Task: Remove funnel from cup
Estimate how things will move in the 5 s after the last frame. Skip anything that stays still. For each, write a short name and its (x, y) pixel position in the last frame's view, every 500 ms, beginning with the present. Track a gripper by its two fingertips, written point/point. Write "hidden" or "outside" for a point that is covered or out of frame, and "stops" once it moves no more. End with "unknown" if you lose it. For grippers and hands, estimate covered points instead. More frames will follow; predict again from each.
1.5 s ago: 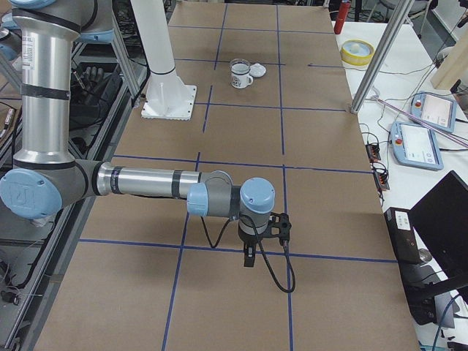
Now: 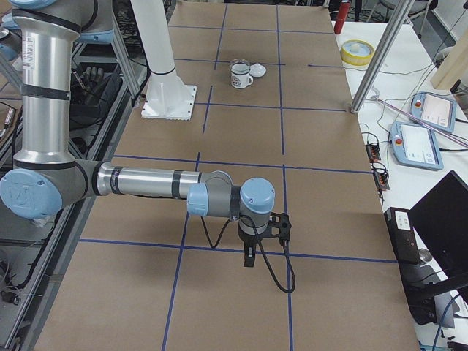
clear glass funnel: (240, 67) (240, 67) (240, 67) (240, 67) (240, 67) (241, 67) (241, 67) (242, 64) (242, 61) (249, 57) (269, 51)
robot's left gripper: (278, 1)/(275, 8) (265, 29)/(264, 36) (249, 50)/(250, 58) (242, 64)/(243, 72) (242, 72)/(243, 76) (243, 74)/(243, 77) (243, 75)/(243, 75) (242, 73)/(242, 73) (241, 69)/(241, 70) (249, 56)/(249, 56) (271, 41)/(271, 41)

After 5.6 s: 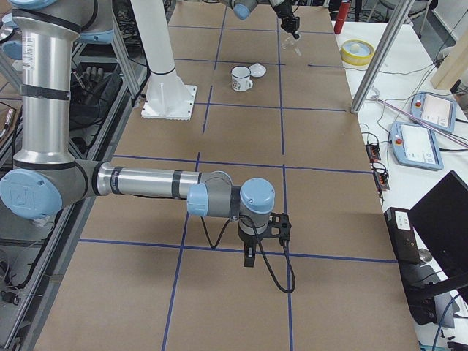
clear glass funnel: (291, 44) (293, 58) (294, 70) (294, 74) stops
robot's left gripper: (297, 42)/(297, 41) (305, 51)/(306, 51) (297, 67)/(298, 67) (298, 68)/(298, 68) (296, 69)/(300, 66) (291, 70)/(300, 65) (276, 67)/(284, 68) (264, 60)/(268, 66) (261, 61)/(262, 69) stops

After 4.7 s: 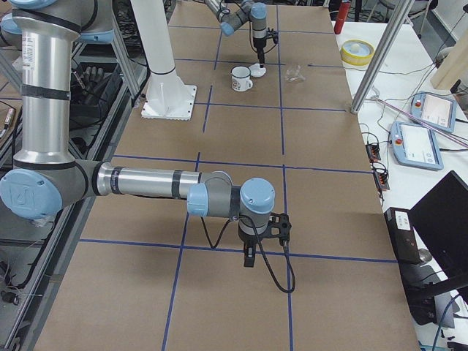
white lid with knob: (257, 70) (257, 70) (257, 70) (257, 70) (257, 70) (256, 70) (256, 69) (253, 62) (250, 52) (246, 57) (242, 62)
robot's left gripper: (259, 62)/(261, 70) (258, 64)/(260, 71) (258, 66)/(260, 71) (258, 67)/(260, 71) (258, 67)/(259, 71) (257, 68)/(258, 72) (256, 68)/(257, 71) (254, 59)/(255, 62) (250, 48)/(252, 51) (247, 52)/(248, 55) (242, 61)/(243, 64)

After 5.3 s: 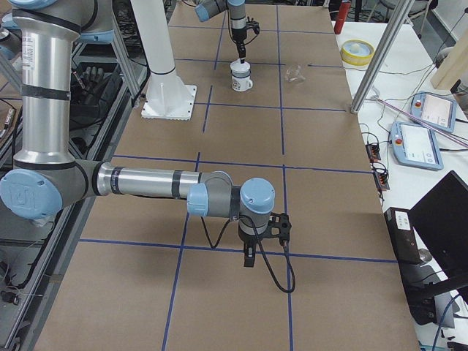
robot's left gripper: (241, 63)/(242, 66) (241, 65)/(242, 68) (241, 66)/(242, 69) (241, 66)/(242, 69) (241, 66)/(242, 69) (240, 61)/(243, 69) (240, 61)/(242, 69) (235, 65)/(237, 73) (232, 69)/(234, 77) stops

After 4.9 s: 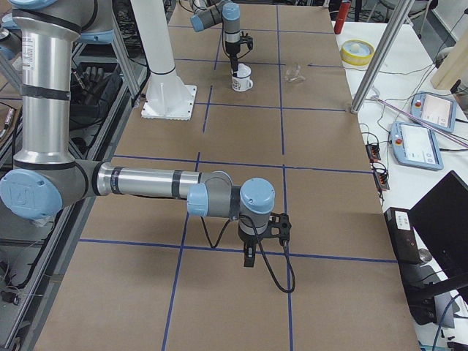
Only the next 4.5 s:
robot's left gripper: (233, 71)/(234, 79) (241, 57)/(243, 64) (254, 36)/(255, 43) (272, 14)/(270, 21) outside/(281, 5) outside/(269, 0) outside/(262, 2) stops

